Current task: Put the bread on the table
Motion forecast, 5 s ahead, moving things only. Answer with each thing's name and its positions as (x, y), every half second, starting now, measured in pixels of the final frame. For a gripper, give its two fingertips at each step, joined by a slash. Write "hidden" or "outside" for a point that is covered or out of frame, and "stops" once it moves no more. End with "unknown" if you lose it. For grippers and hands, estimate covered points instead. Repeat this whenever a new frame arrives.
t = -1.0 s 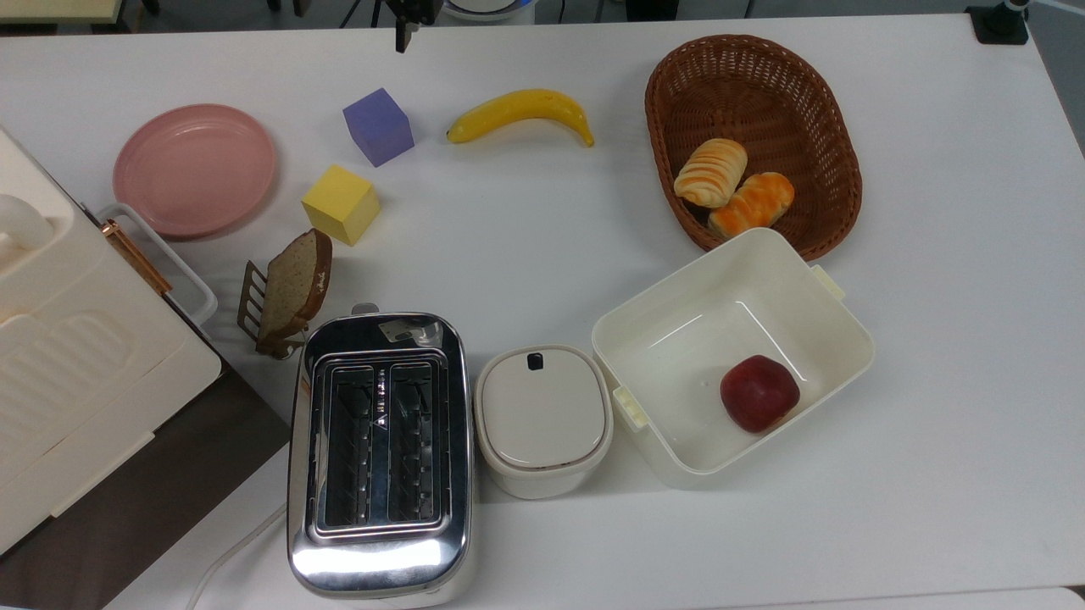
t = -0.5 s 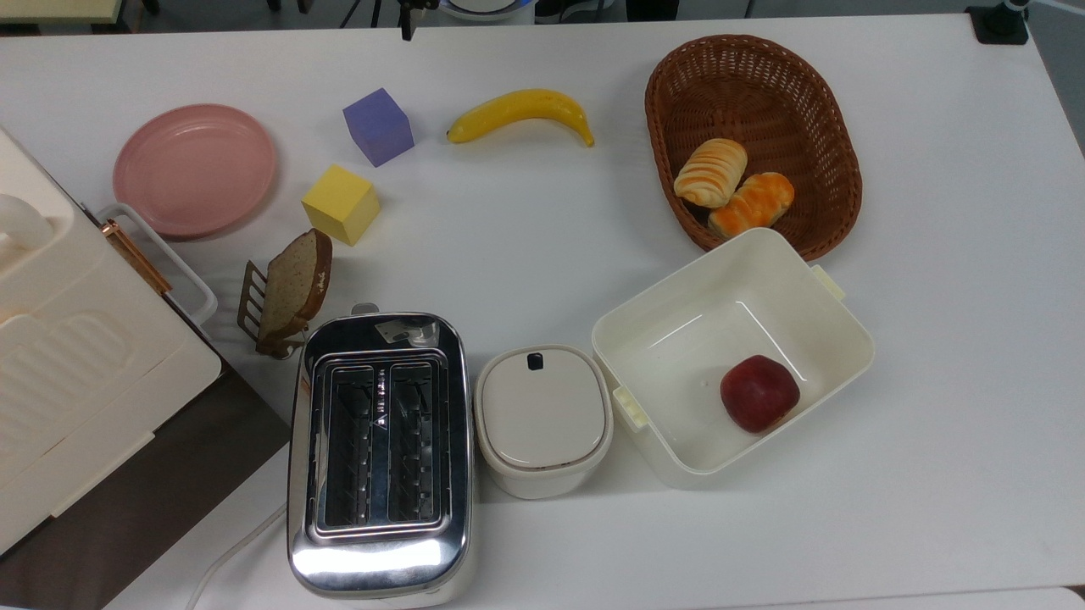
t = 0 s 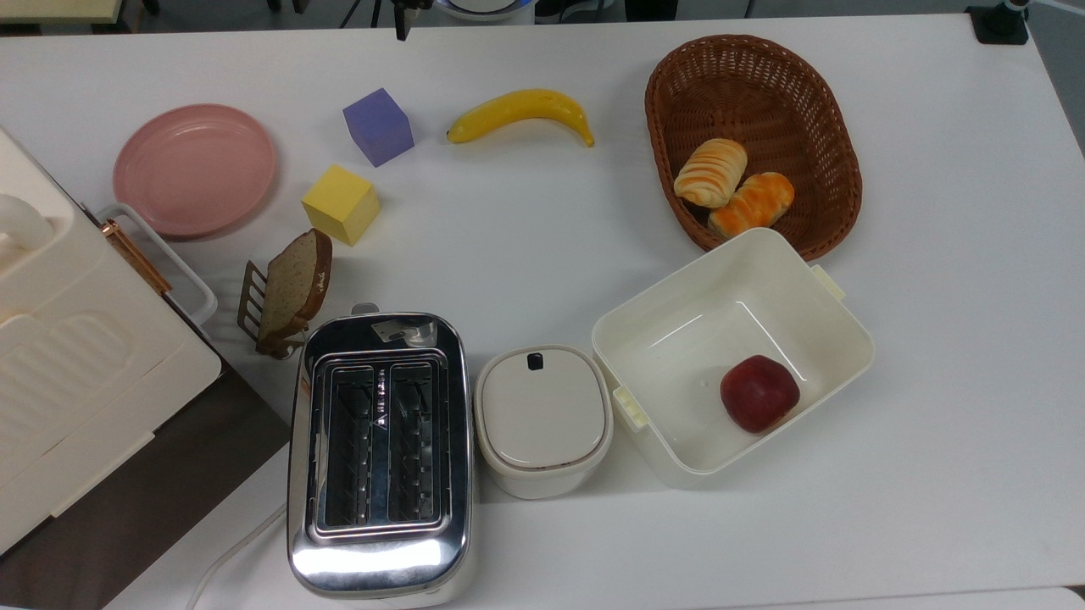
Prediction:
black robot gripper: (300, 12)/(402, 41) (310, 20)/(410, 44) (309, 20)/(409, 44) (310, 22)/(412, 46) (316, 25)/(416, 48) (393, 57)/(490, 78) (551, 68)/(644, 74) (636, 74)/(722, 72) (665, 124)/(745, 118) (669, 162)/(743, 160) (672, 170)/(744, 166)

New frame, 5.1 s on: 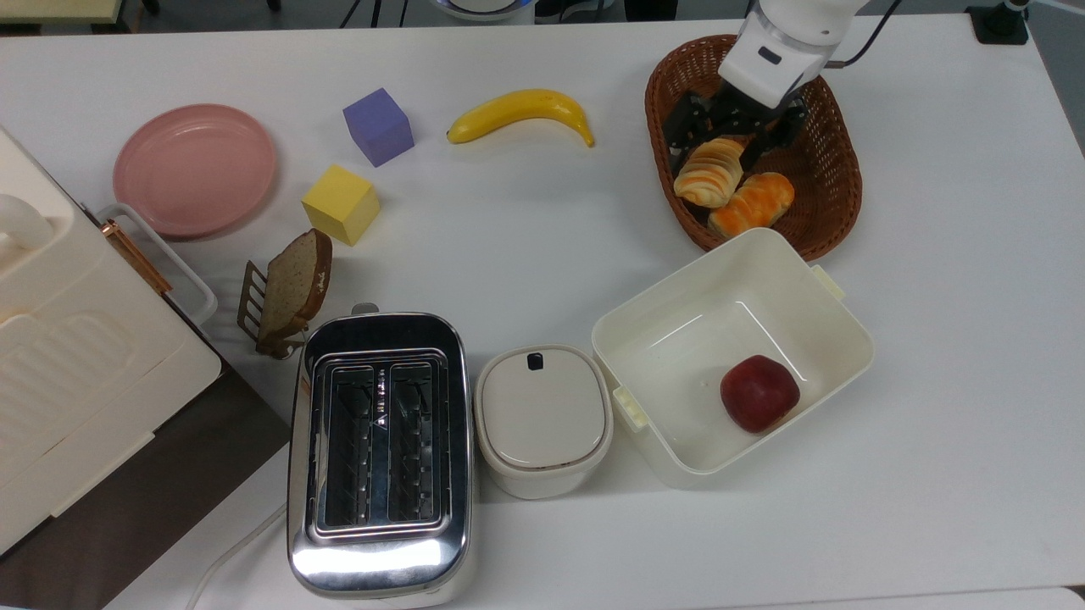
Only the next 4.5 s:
pale striped bread roll: (710, 173) (704, 176) (702, 181) (692, 180) (631, 170) (539, 189) (496, 215) (424, 283) stops
black robot gripper: (673, 171)/(744, 168) (675, 188)/(726, 186) (686, 191)/(706, 188) (671, 186)/(688, 183) (601, 167)/(619, 166) (503, 182)/(519, 187) (463, 183)/(495, 195) (419, 132)/(506, 166) (390, 0)/(483, 30) outside

